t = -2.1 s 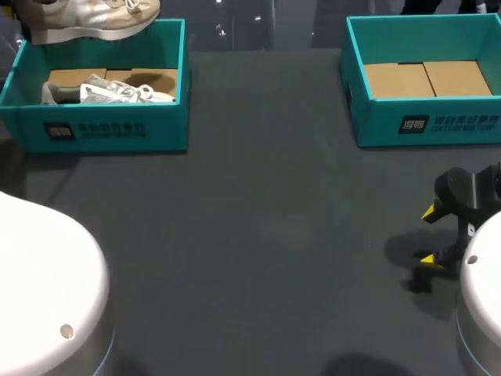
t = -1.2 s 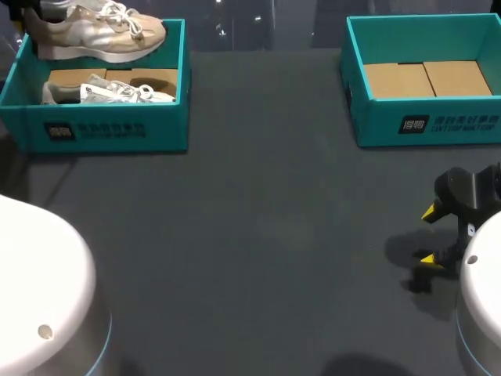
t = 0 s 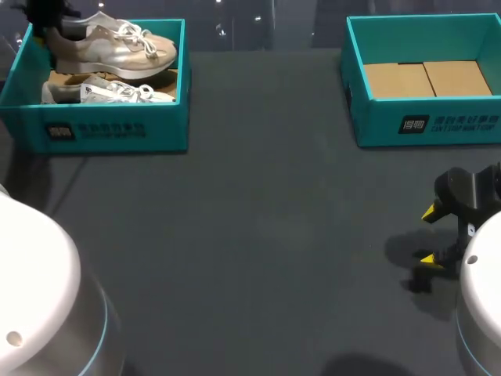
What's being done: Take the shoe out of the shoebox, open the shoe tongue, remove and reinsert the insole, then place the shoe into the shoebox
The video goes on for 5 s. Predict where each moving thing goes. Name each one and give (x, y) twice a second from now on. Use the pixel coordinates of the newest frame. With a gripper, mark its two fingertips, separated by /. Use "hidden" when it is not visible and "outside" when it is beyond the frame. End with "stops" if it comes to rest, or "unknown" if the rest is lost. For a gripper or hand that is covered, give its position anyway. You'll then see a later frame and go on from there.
beige sneaker: (111, 49) (115, 54) (116, 60) (116, 64) (117, 67) stops
robot's left gripper: (51, 47)/(44, 46) (56, 51)/(49, 50) (58, 60)/(52, 59) (61, 65)/(55, 64) (63, 70)/(56, 69) (70, 72)/(55, 71) (73, 66)/(49, 64) (77, 54)/(41, 53) (65, 44)/(26, 44) (52, 52)/(12, 54) (51, 53)/(10, 55)

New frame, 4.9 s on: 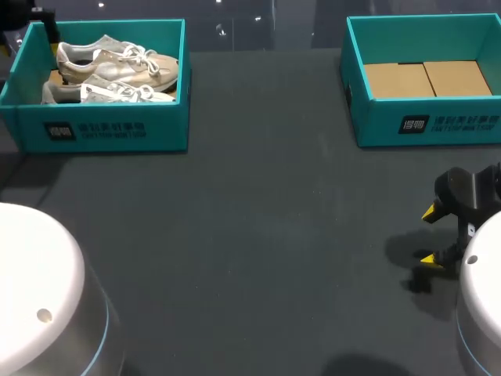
white and black sneaker: (108, 105) (108, 105) (108, 105) (108, 105) (108, 105) (108, 105) (108, 105) (108, 105) (109, 105) (104, 101) (97, 97)
robot's left gripper: (51, 53)/(10, 55) (54, 62)/(13, 63) (54, 77)/(15, 77) (58, 89)/(25, 87) (60, 99)/(28, 96) (62, 106)/(29, 104) (64, 108)/(34, 106) (64, 111)/(36, 110) (60, 113)/(42, 113) (52, 113)/(44, 113) (39, 109)/(32, 109)

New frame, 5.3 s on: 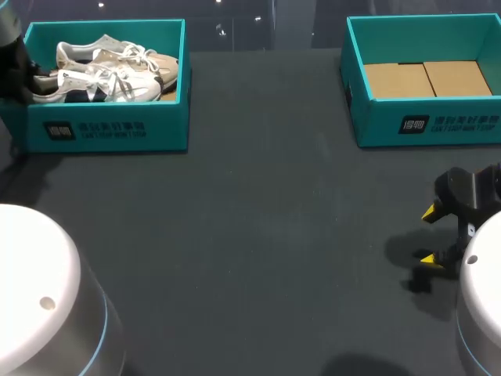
white and black sneaker: (93, 94) (89, 79) (85, 63) (81, 48) (97, 66) (113, 85) (136, 109) (167, 142) (185, 155) (203, 164) (229, 180)
robot's left gripper: (33, 105)/(26, 104) (22, 86)/(14, 86) (9, 60)/(1, 60) (4, 48)/outside outside (25, 68)/(16, 67) (41, 90)/(31, 88) (84, 135)/(76, 133) (99, 142)/(90, 140) (132, 167)/(123, 165) (149, 169)/(141, 167)

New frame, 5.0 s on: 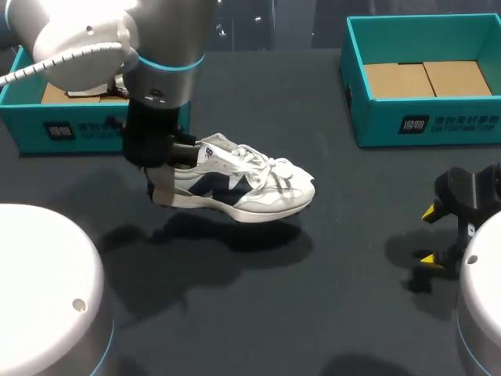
white and black sneaker: (229, 180) (251, 199) (258, 200) (269, 208) (280, 215) (287, 221) (291, 224) stops
robot's left gripper: (149, 169)/(141, 167) (170, 193)/(162, 192) (177, 194)/(169, 194) (191, 207)/(183, 206) (206, 212)/(198, 212) (213, 216)/(205, 216) (219, 219)/(211, 219) (219, 222)/(212, 221) (235, 221)/(208, 221) (248, 201)/(204, 207) (222, 185)/(176, 198)

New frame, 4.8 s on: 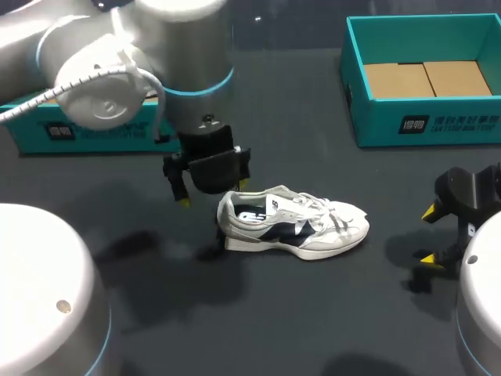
robot's left gripper: (235, 189)/(191, 204) (216, 185)/(171, 201) (190, 163)/(154, 193) (182, 164)/(158, 201) (175, 184)/(159, 221) (160, 191)/(148, 228) (155, 192)/(145, 226) (154, 201)/(145, 235) (161, 203)/(154, 237) (167, 203)/(160, 238) (181, 208)/(177, 243)

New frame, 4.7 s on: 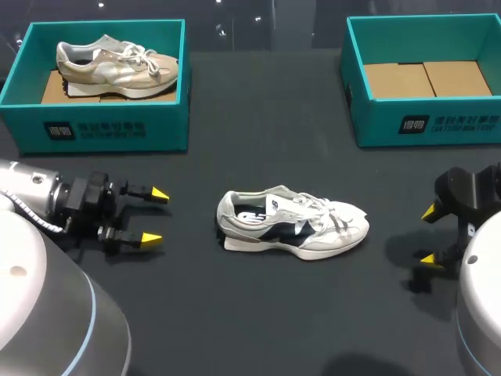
robot's left gripper: (167, 204)/(161, 238) (188, 211)/(184, 246) (201, 210)/(197, 244) (213, 209)/(211, 241) (224, 209)/(222, 241) (231, 208)/(230, 240) (242, 206)/(241, 238) (254, 207)/(251, 240) (258, 210)/(254, 238) (255, 209)/(253, 238) (254, 210)/(252, 238)

